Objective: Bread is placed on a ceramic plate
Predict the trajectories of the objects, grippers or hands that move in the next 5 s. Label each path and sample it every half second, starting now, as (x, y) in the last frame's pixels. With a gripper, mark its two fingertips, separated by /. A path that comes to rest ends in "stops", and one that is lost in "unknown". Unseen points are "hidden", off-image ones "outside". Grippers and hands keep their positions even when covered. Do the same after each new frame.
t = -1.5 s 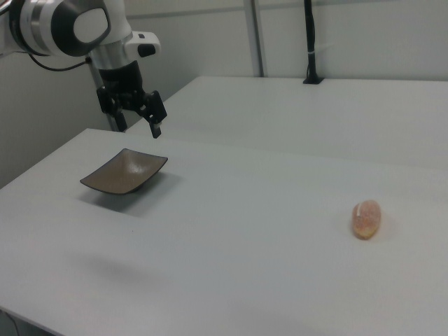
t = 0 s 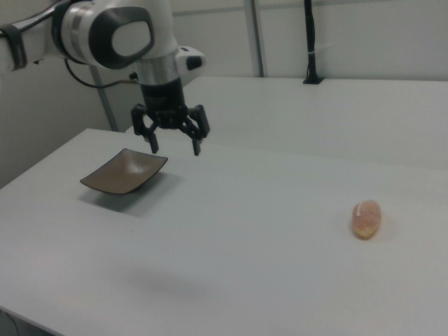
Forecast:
oval bread roll: (366, 220) (366, 220) (366, 220) (366, 220) (366, 220) (366, 220) (365, 219) (360, 208) (354, 197) (323, 181) (265, 160)
gripper: (195, 153)/(157, 151) (257, 157)/(219, 156) (320, 160)/(282, 159) (358, 180)/(322, 177) (383, 200)/(348, 197) (386, 213)/(351, 209) (384, 218)/(351, 214) (376, 219)/(362, 217) (373, 209)/(364, 208) (336, 173)/(327, 173) (273, 158)/(266, 157)

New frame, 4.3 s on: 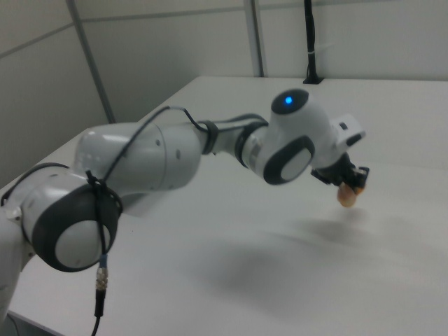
oval bread roll: (351, 191) (292, 170) (233, 149) (190, 146) (149, 145) (126, 151) (125, 164) (125, 173) stops
gripper: (357, 192)/(349, 191) (305, 162)/(297, 162) (238, 152)/(231, 151) (182, 145)/(175, 144) (140, 140)/(134, 138) (127, 153)/(122, 152) (129, 168)/(124, 167) (130, 176)/(123, 174) (134, 173)/(114, 168) (134, 148)/(114, 142) (138, 124)/(121, 116)

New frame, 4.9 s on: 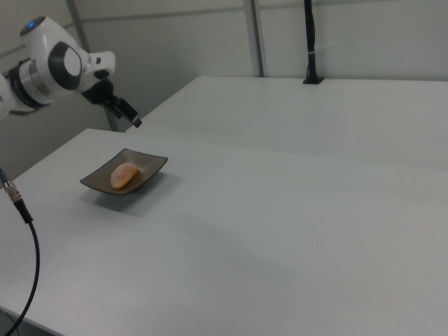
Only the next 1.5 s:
gripper: (139, 125)/(122, 117) (127, 125)/(114, 114) (131, 131)/(113, 121) (152, 135)/(123, 130)

